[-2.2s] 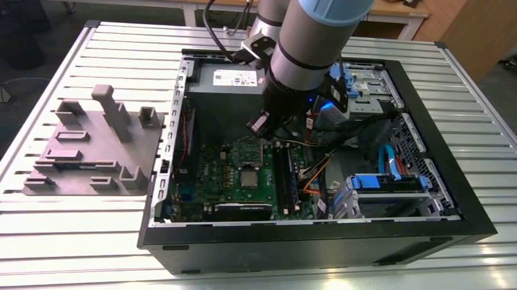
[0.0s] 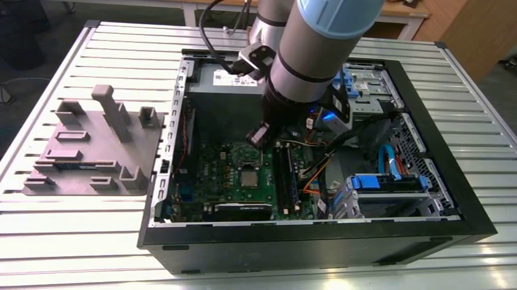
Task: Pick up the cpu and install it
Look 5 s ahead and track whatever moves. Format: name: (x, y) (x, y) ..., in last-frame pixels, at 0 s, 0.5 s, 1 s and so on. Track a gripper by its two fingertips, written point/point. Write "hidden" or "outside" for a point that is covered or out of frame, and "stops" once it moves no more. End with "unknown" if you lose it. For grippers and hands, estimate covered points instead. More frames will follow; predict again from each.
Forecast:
metal CPU socket load plate: (250, 154) (250, 155) (250, 155) (250, 156) (249, 159) (249, 167) (249, 174) (249, 178) stops
gripper: (269, 148)/(269, 148) (270, 149)/(269, 150) (270, 151)/(270, 151) (270, 152)/(270, 152) (270, 152)/(270, 152) (270, 153)/(270, 153) (270, 153)/(270, 153) (268, 154)/(268, 155) (263, 156)/(263, 156) (260, 159)/(260, 159) (259, 159)/(259, 159)

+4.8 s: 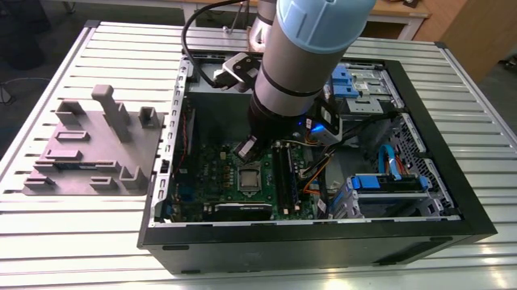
gripper: (259, 159)/(259, 159) (259, 159)/(259, 159) (259, 159)/(259, 159) (260, 159)/(260, 159) (263, 157)/(263, 157) (264, 156)/(264, 156) (268, 155)/(268, 155) (272, 154)/(272, 154) (276, 152)/(276, 153) (276, 150)/(276, 150) (277, 149)/(277, 149)

